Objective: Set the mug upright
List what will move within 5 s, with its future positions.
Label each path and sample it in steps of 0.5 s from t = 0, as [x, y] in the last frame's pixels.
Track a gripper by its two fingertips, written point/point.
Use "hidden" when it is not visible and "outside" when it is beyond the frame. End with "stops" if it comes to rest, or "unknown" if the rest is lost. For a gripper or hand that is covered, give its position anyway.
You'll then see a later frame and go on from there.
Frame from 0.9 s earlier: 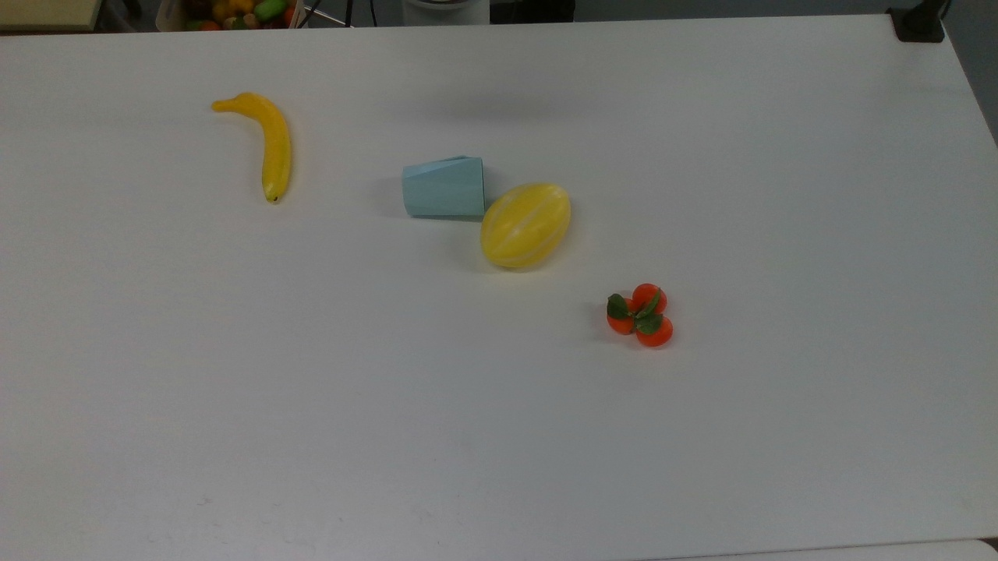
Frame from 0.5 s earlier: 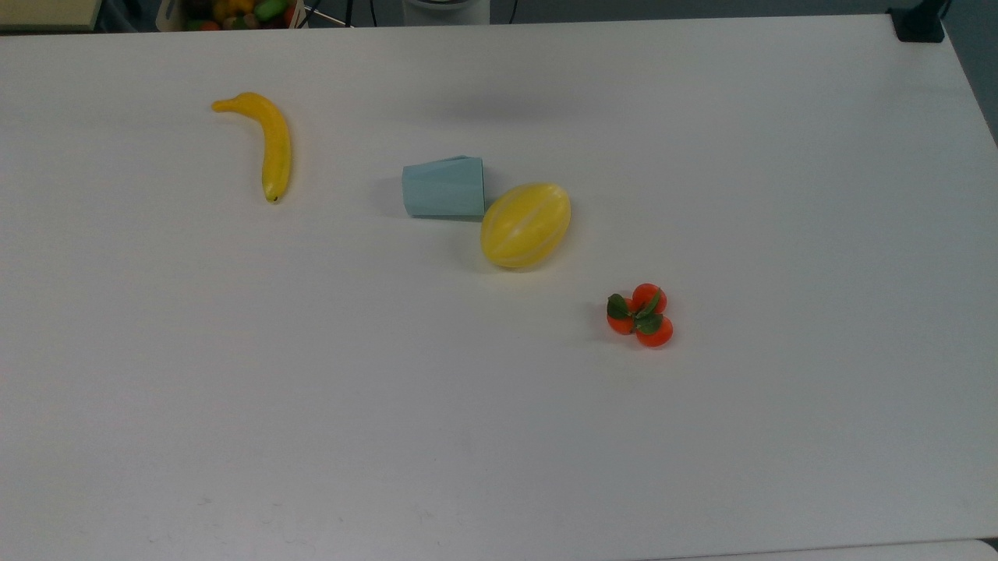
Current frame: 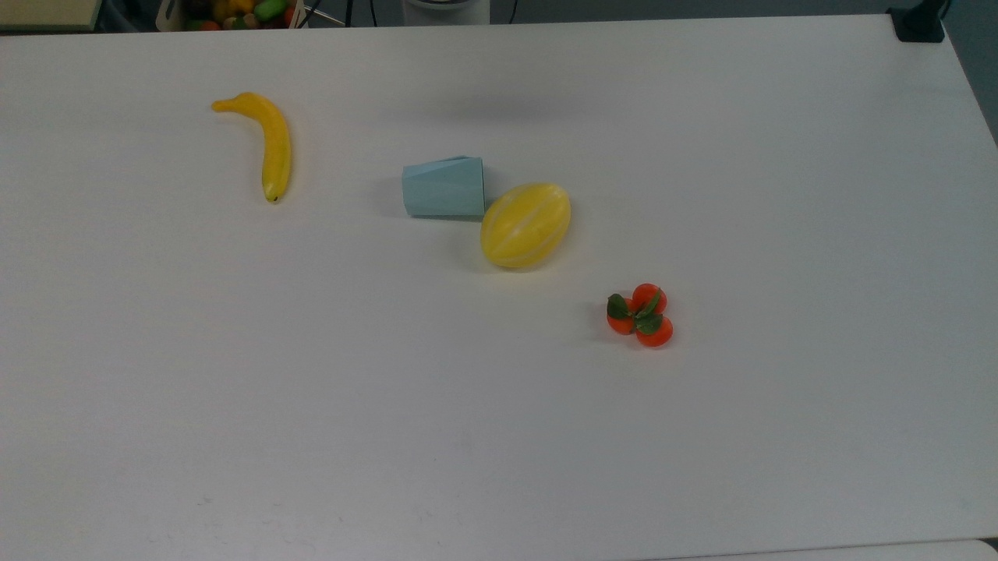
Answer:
light blue mug: [444, 187] [444, 187] [444, 187] [444, 187] [444, 187] [444, 187] [444, 187] [444, 187] [437, 188] [435, 186] [458, 167]
gripper: outside outside outside outside [465, 72]/[533, 85] [450, 120]/[511, 141] [447, 149]/[504, 169] [431, 161]/[486, 181] [416, 171]/[448, 183] [415, 172]/[432, 179] [432, 162]/[438, 164]

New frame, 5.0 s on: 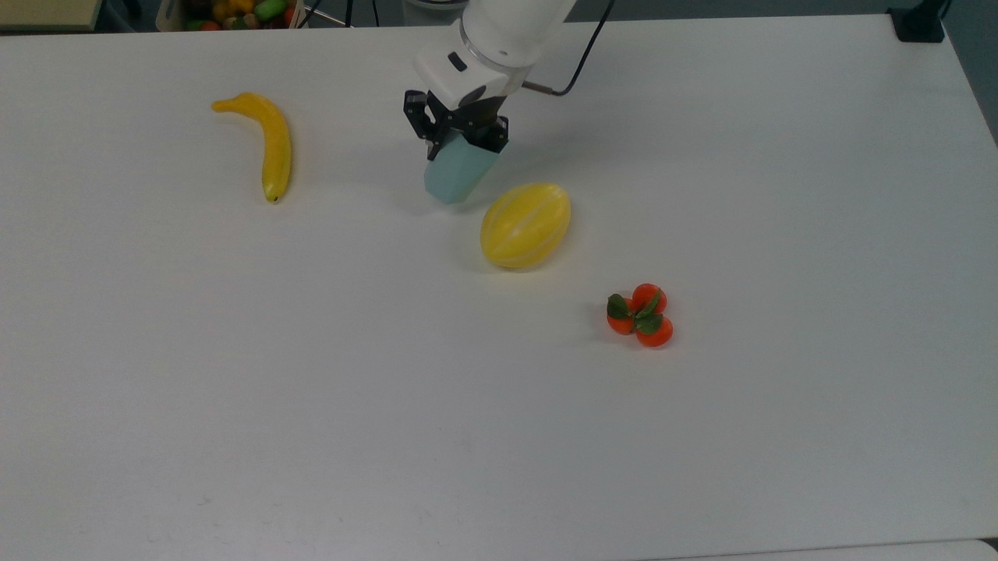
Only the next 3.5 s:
light blue mug: [460, 165] [539, 114] [565, 120] [569, 134] stops
gripper: [433, 159]/[439, 160] [504, 100]/[510, 101] [543, 125]/[548, 124] [544, 147]/[549, 145] [524, 152]/[569, 140] [515, 125]/[582, 109] outside outside

